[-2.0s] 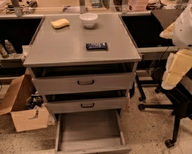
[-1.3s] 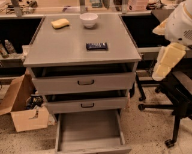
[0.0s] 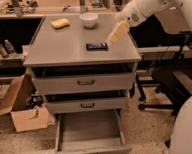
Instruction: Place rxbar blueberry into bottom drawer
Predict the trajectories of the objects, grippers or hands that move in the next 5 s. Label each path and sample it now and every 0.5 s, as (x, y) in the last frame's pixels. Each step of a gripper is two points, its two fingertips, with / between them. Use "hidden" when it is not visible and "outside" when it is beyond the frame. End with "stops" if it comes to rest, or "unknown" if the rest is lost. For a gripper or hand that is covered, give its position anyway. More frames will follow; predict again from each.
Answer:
dark blue snack bar: (97, 47) (97, 47) (97, 47) (97, 47) (97, 47) (97, 46) (97, 45) (96, 43) (100, 43) (98, 62) (98, 65)
robot gripper with yellow fingers: (108, 44)/(116, 17) (103, 45)/(111, 22) (99, 47)/(107, 27) (95, 51)/(104, 34) (94, 52)/(102, 37) (93, 50)/(100, 39) (94, 47)/(96, 42) (93, 45)/(96, 37) (95, 45)/(100, 36) (94, 63)/(99, 56) (93, 67)/(98, 59)

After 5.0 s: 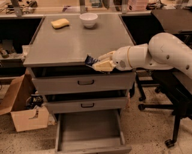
dark blue snack bar: (98, 65) (104, 89) (110, 114) (108, 115) (102, 121) (97, 126) (95, 129) (96, 129) (98, 131) (99, 133) (100, 134)
robot gripper with yellow fingers: (93, 67)/(98, 59) (100, 91)/(104, 83) (106, 116)/(110, 108) (104, 117)/(108, 109) (98, 123)/(102, 115) (94, 128)/(97, 121) (92, 131)/(95, 125) (93, 131)/(96, 126) (94, 132)/(97, 127) (95, 134)/(99, 129) (97, 135)/(100, 130)

